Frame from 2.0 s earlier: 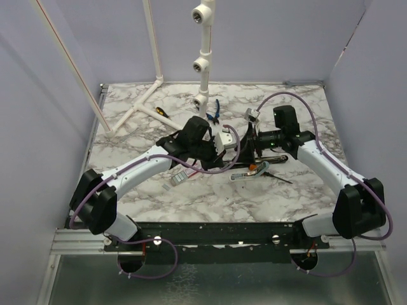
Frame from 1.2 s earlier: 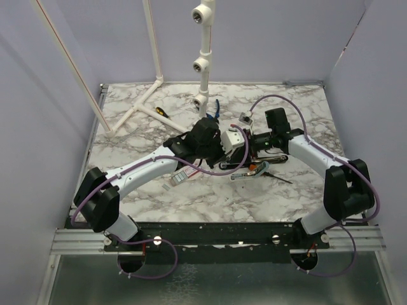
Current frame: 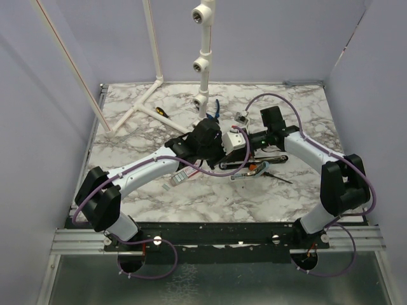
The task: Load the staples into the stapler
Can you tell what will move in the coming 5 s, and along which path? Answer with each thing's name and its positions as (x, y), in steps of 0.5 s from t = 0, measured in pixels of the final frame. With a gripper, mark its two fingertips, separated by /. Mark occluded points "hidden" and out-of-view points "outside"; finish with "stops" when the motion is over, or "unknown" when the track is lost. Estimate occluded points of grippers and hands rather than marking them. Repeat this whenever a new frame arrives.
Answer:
silver staple strip: hidden hidden hidden (232, 159) (233, 158) (237, 159) (237, 163) (237, 166) stops
robot's left gripper: (226, 160)/(226, 160) (226, 160)/(227, 161) (226, 158)/(229, 165) (220, 151)/(222, 164) (228, 152)/(227, 166) (232, 162)/(231, 172) (239, 165)/(238, 171) (239, 167)/(238, 171) stops
robot's right gripper: (227, 160)/(227, 159) (227, 160)/(227, 160) (229, 162)/(229, 161) (234, 160)/(234, 159) (235, 156)/(235, 156) (240, 159)/(240, 159) (239, 163)/(239, 162) (239, 165)/(239, 164) stops

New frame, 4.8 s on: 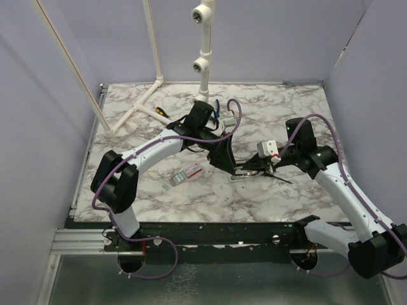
silver staple strip: (237, 168) (236, 167) (235, 166) (233, 165) (223, 159) hidden hidden hidden hidden hidden hidden
robot's left gripper: (238, 169)/(236, 173) (237, 170)/(236, 171) (236, 171)/(236, 172) (234, 171)/(234, 172) (227, 160)/(227, 162) (221, 154)/(221, 156) (222, 154)/(222, 157) (225, 153)/(226, 156) stops
robot's right gripper: (240, 167)/(240, 166) (239, 166)/(239, 165) (240, 168)/(239, 164) (242, 176)/(239, 155) (241, 172)/(242, 150) (238, 157)/(244, 136) (237, 155)/(241, 138) (232, 161)/(234, 147) (231, 158)/(231, 148) (230, 157)/(230, 150) (229, 155)/(230, 152)

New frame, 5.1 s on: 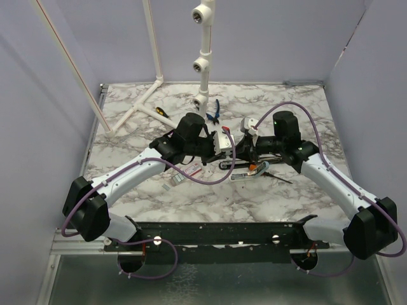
silver staple strip: hidden hidden (233, 158) (239, 174) stops
robot's left gripper: (226, 155)/(227, 157) (226, 155)/(227, 157) (222, 147)/(224, 165) (216, 146)/(218, 169) stops
robot's right gripper: (229, 155)/(230, 152) (229, 154)/(230, 152) (234, 158)/(234, 157) (241, 173)/(241, 172) (241, 177)/(240, 175) (238, 173)/(238, 172) stops

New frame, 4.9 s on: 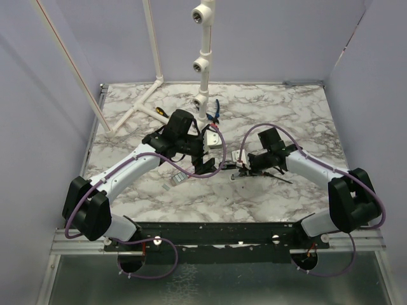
robot's left gripper: (217, 148)/(218, 171) (217, 148)/(218, 171) (217, 148)/(218, 171) (217, 148)/(218, 171) (217, 148)/(218, 171) (217, 148)/(218, 171) (217, 148)/(218, 171) (217, 148)/(218, 171) (212, 144)/(215, 166) (181, 156)/(189, 174) (165, 163)/(170, 179)
robot's right gripper: (239, 173)/(239, 172) (240, 173)/(240, 171) (240, 174)/(240, 172) (240, 174)/(240, 173) (240, 175)/(239, 173) (240, 175)/(239, 173) (239, 176)/(239, 173) (240, 177)/(239, 172) (241, 167)/(242, 158) (239, 164)/(241, 153) (236, 166)/(237, 155)

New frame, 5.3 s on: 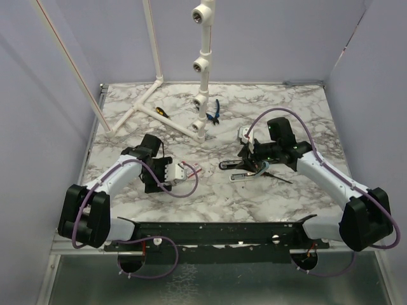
silver staple strip: hidden hidden hidden hidden hidden hidden (226, 158) (230, 160) (231, 162) stops
robot's left gripper: (161, 173)/(159, 191) (165, 176)/(159, 190) (166, 182)/(161, 190) (167, 184)/(163, 190) (167, 187)/(166, 189) (184, 178)/(184, 180) (221, 160)/(220, 161) (229, 162)/(229, 163) (230, 164)/(230, 165) (230, 166)/(230, 167) (230, 168)/(230, 169)
robot's right gripper: (236, 167)/(237, 156) (236, 168)/(237, 157) (236, 168)/(237, 157) (236, 168)/(237, 158) (236, 168)/(237, 158) (233, 161)/(234, 149) (233, 160)/(233, 146) (238, 163)/(237, 149) (237, 168)/(235, 157) (234, 169)/(232, 161) (234, 167)/(232, 162)

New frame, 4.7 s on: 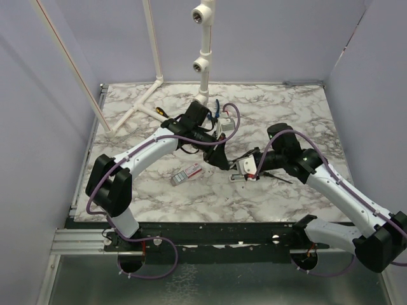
robot's left gripper: (230, 167)/(230, 168) (230, 168)/(230, 169) (230, 168)/(230, 169) (228, 170)/(229, 172) (222, 161)/(221, 174) (219, 145)/(218, 162) (230, 145)/(225, 163) (232, 151)/(228, 163) (229, 154)/(227, 161) stops
robot's right gripper: (234, 168)/(232, 161) (233, 168)/(231, 164) (232, 166)/(232, 165) (234, 169)/(233, 168) (233, 176)/(233, 175) (234, 162)/(234, 162) (233, 158)/(232, 158) stops

